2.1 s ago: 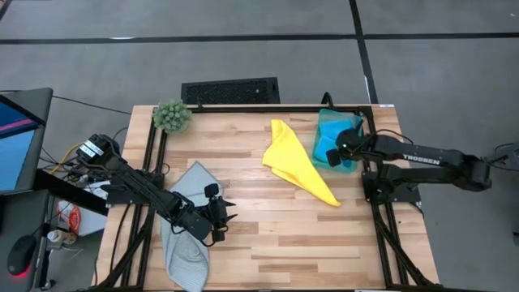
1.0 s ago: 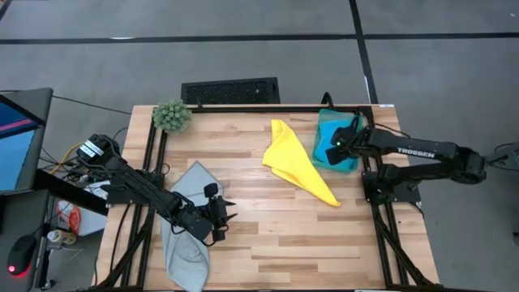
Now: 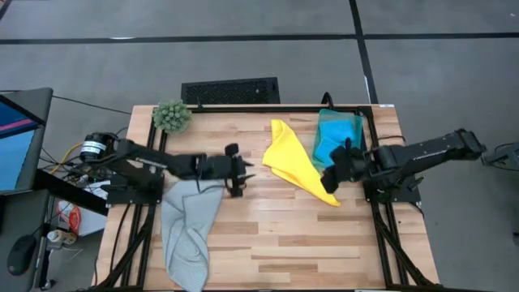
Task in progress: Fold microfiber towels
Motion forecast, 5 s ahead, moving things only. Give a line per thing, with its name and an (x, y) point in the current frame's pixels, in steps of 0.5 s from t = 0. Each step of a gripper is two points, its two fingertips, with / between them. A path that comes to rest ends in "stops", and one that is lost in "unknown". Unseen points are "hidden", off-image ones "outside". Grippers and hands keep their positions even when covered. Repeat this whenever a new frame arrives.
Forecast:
yellow microfiber towel: (294, 162) (294, 162) (294, 162) (293, 163) (288, 167) (282, 171) (278, 174) (277, 174) (277, 175) (277, 176) (275, 179)
robot's left gripper: (254, 167)/(255, 175) (263, 158)/(264, 166) (266, 158)/(267, 165) (264, 164)/(264, 165) (255, 172)/(255, 172) (250, 179)/(250, 179) stops
robot's right gripper: (323, 172)/(326, 168) (318, 184)/(321, 180) (315, 193)/(318, 188) (314, 198)/(317, 193) (315, 205)/(318, 200) (324, 209)/(326, 200) (325, 210)/(328, 198) (325, 209)/(327, 200) (324, 208)/(324, 208) (323, 211)/(324, 201) (324, 210)/(324, 206)

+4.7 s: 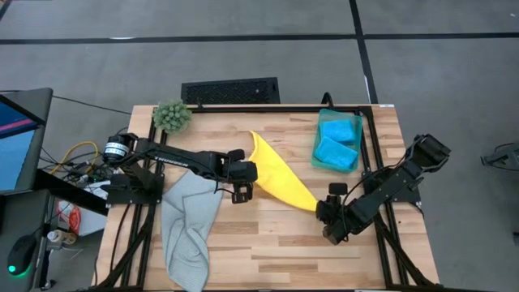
yellow microfiber towel: (277, 176) (274, 181) (272, 186) (270, 175) (267, 152) (269, 178) (271, 207) (272, 199) (269, 172) (272, 187) (275, 204)
robot's left gripper: (248, 179)/(248, 179) (248, 179)/(248, 179) (240, 181)/(240, 181) (221, 148)/(221, 148) (215, 152)/(215, 153) (218, 224)/(218, 224) (220, 227)/(220, 227) (218, 208)/(218, 208) (212, 159)/(212, 159) (211, 146)/(211, 146) (213, 205)/(213, 206)
robot's right gripper: (322, 212)/(323, 202) (324, 209)/(324, 209) (322, 193)/(322, 193) (322, 154)/(322, 154) (325, 157)/(325, 157) (323, 235)/(323, 235) (327, 218)/(327, 218) (329, 191)/(329, 191) (330, 154)/(330, 154) (331, 143)/(331, 143) (326, 216)/(326, 216)

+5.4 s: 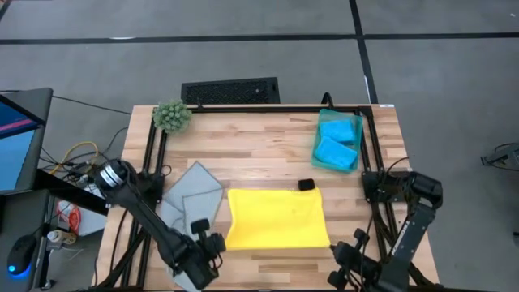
yellow microfiber towel: (277, 219) (277, 215) (277, 211) (277, 206) (273, 192) (269, 197) (279, 150) (291, 142) (303, 145) (315, 149) (313, 153)
robot's left gripper: (216, 246)/(216, 247) (219, 235)/(219, 235) (223, 212)/(223, 212) (224, 206)/(224, 206) (219, 193)/(219, 194) (223, 184)/(223, 184) (220, 130)/(220, 130) (207, 109)/(207, 110) (229, 141)/(229, 141) (243, 186)/(244, 191) (273, 189)/(273, 197)
robot's right gripper: (332, 247)/(332, 247) (329, 215)/(329, 215) (327, 198)/(327, 198) (327, 194)/(327, 194) (320, 181)/(320, 181) (322, 166)/(322, 166) (339, 132)/(339, 132) (341, 121)/(341, 121) (332, 138)/(332, 138) (332, 143)/(332, 143) (327, 152)/(327, 152)

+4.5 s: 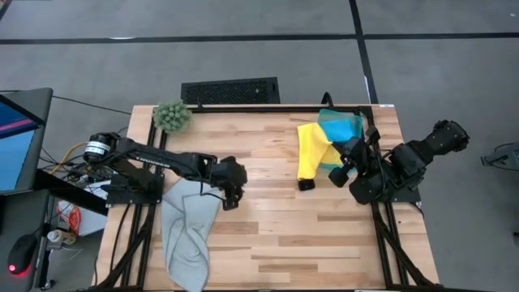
yellow microfiber towel: (315, 149) (313, 153) (311, 157) (309, 160) (309, 160) (309, 160) (308, 161) stops
robot's left gripper: (243, 186)/(244, 191) (273, 189)/(273, 197) (287, 195)/(288, 203) (293, 190)/(295, 198) (294, 190)/(295, 197) (295, 188)/(297, 195) (297, 194)/(299, 201) (295, 192)/(298, 199) (295, 191)/(298, 198) (294, 193)/(297, 200) (299, 197)/(302, 205)
robot's right gripper: (332, 143)/(332, 143) (327, 152)/(327, 152) (327, 152)/(327, 152) (327, 153)/(327, 153) stops

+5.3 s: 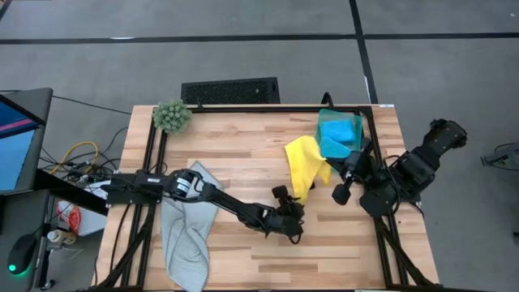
yellow microfiber towel: (305, 165) (306, 168) (293, 179) (280, 191) (268, 202) (243, 142) (225, 131) (233, 140) (241, 148) (248, 157) (246, 115)
robot's left gripper: (301, 197)/(303, 204) (298, 195)/(301, 202) (285, 201)/(285, 201) (221, 217)/(221, 217) (205, 198)/(205, 198) (182, 139)/(182, 139) (176, 131)/(176, 131) (190, 180)/(190, 180) (195, 212)/(195, 212) (193, 152)/(193, 152) (175, 97)/(175, 97)
robot's right gripper: (326, 160)/(326, 160) (327, 163)/(327, 163) (327, 165)/(327, 165) (315, 198)/(315, 198) (311, 168)/(311, 168) (297, 121)/(297, 121) (287, 112)/(287, 112) (293, 170)/(293, 170) (301, 196)/(301, 196) (296, 132)/(296, 132) (288, 92)/(288, 92)

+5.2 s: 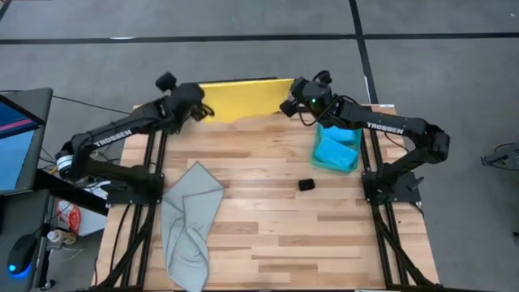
yellow microfiber towel: (246, 99) (246, 103) (241, 134) (244, 155) (247, 162) (249, 165) (250, 165) (251, 164) (253, 163) stops
robot's left gripper: (188, 87)/(188, 87) (191, 96)/(191, 96) (190, 144)/(190, 144) (193, 186)/(193, 186) (199, 177)/(199, 177) (199, 164)/(199, 164) (202, 160)/(202, 160) (205, 158)/(205, 158) (207, 157)/(207, 157) (206, 153)/(212, 159) (207, 147)/(214, 153)
robot's right gripper: (295, 81)/(295, 81) (294, 90)/(294, 90) (286, 138)/(286, 138) (289, 184)/(289, 184) (296, 174)/(296, 174) (297, 162)/(297, 162) (298, 157)/(298, 157) (298, 156)/(299, 156) (298, 155)/(298, 155) (300, 152)/(301, 150) (301, 143)/(307, 137)

